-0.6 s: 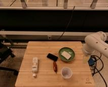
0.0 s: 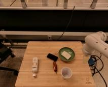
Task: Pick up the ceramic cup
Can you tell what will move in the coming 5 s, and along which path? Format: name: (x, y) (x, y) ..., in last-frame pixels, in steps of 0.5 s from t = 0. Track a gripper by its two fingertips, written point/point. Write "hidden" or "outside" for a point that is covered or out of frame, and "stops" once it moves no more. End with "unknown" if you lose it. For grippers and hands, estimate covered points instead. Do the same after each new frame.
robot's right gripper: (84, 63)/(81, 51) (84, 63)/(81, 51) (84, 63)/(81, 51) (82, 67)/(77, 54) (80, 70)/(73, 57) (77, 74)/(70, 61) (75, 77)/(67, 64) (76, 76)/(67, 64) (76, 77)/(68, 64) (77, 79)/(69, 66) (79, 83)/(69, 69)

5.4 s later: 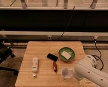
white cup: (67, 73) (67, 73) (67, 73) (67, 73) (66, 73) (66, 73) (67, 74) (67, 73) (68, 70) (67, 69) (67, 68)
robot's right gripper: (79, 85)/(69, 72) (79, 86)/(68, 73) (78, 86)/(66, 74) (76, 86)/(65, 74) (76, 85)/(65, 74) (75, 84)/(66, 75) (71, 80)/(69, 78) (70, 79)/(69, 78) (71, 77)/(70, 76) (71, 75)/(70, 74) (70, 74)/(70, 73)

